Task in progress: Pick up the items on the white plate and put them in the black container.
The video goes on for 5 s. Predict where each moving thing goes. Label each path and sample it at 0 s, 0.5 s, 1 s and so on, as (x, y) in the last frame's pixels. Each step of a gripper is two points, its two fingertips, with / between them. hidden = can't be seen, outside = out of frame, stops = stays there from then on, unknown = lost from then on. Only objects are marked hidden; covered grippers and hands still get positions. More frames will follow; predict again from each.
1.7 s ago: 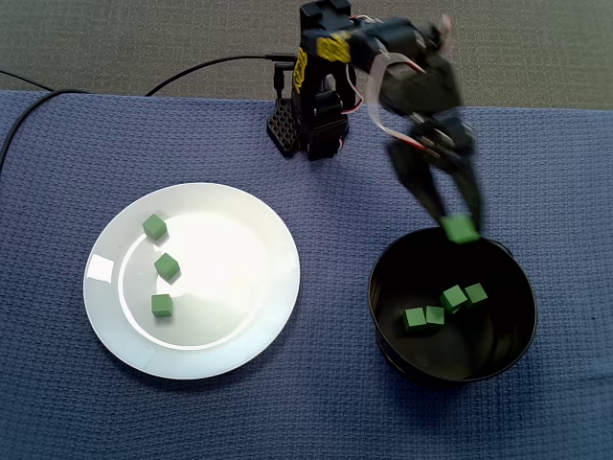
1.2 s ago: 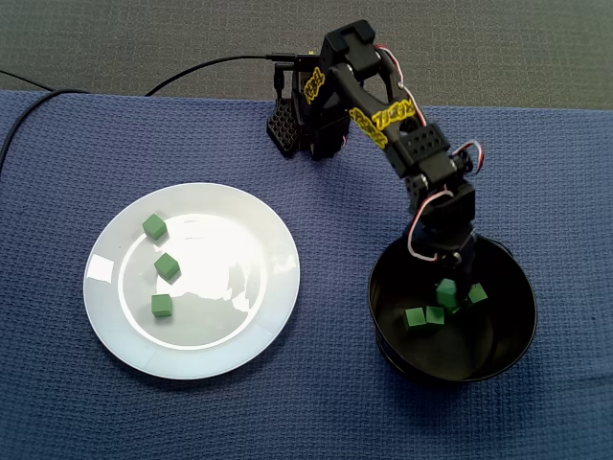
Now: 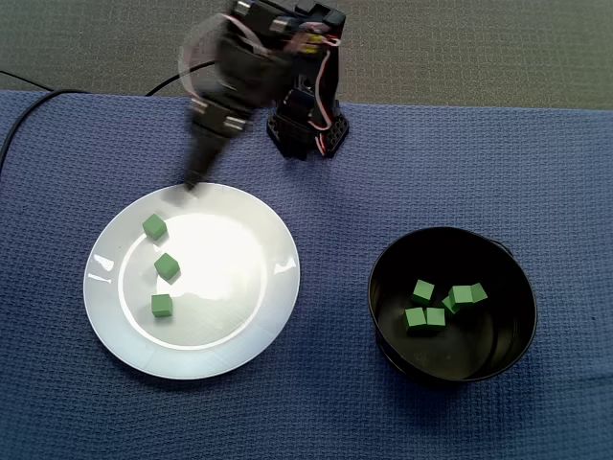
green cube: (154, 227) (154, 227) (154, 227) (154, 227) (155, 227) (155, 224) (145, 212) (347, 226) (472, 260) (451, 277) (443, 279)
gripper: (198, 196)/(179, 204) (120, 174)/(85, 180) (160, 198)/(130, 212) (167, 211)/(143, 225) (163, 217)/(148, 227) (166, 220)/(163, 223) (123, 207)/(121, 208) (345, 224)/(347, 223) (474, 276)/(477, 275) (445, 282)/(461, 285) (339, 203)/(356, 195)

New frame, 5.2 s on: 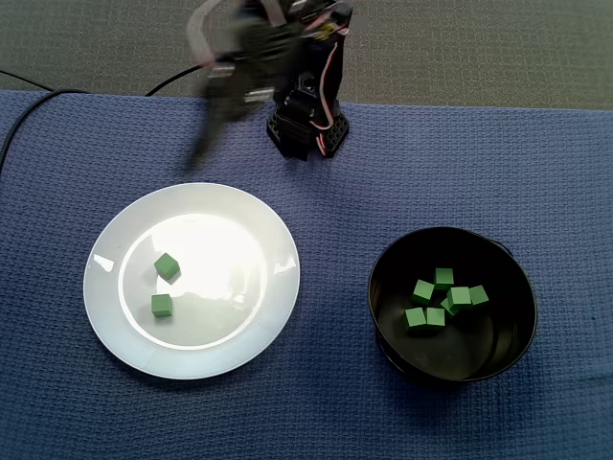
green cube: (167, 266) (167, 266) (167, 266) (167, 266) (167, 266) (170, 263) (140, 253) (367, 264) (477, 316) (459, 328) (458, 329)
gripper: (190, 181)/(191, 176) (110, 209)/(88, 222) (173, 226)/(137, 253) (172, 247)/(137, 275) (183, 256)/(153, 281) (185, 258)/(180, 262) (156, 248)/(153, 250) (345, 279)/(346, 280) (463, 285)/(471, 289) (421, 285)/(451, 302) (156, 255)/(143, 280)

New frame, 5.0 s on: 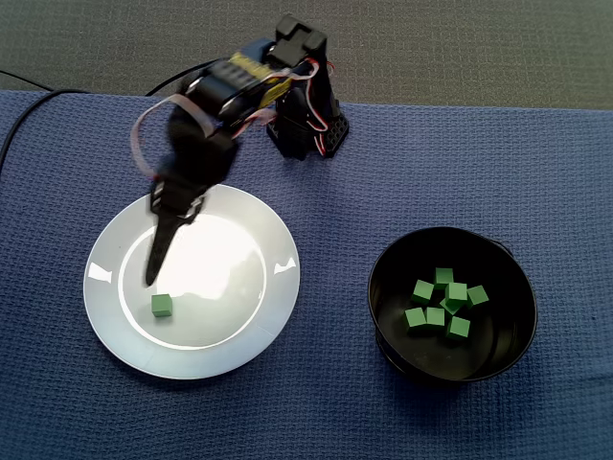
green cube: (162, 306) (162, 306) (162, 306) (162, 306) (145, 292) (181, 278) (406, 278) (457, 287) stops
green cube: (456, 294) (456, 294) (456, 294) (456, 294) (456, 294) (456, 294) (456, 294) (457, 298) (460, 315) stops
gripper: (156, 255)/(143, 280) (139, 260)/(130, 296) (164, 274)/(161, 312) (159, 279)/(155, 312) (158, 283)/(157, 287) (135, 274)/(134, 277) (415, 285)/(419, 286) (447, 288)/(451, 290) (408, 252)/(414, 254) (308, 202)/(308, 202) (293, 216)/(293, 216)

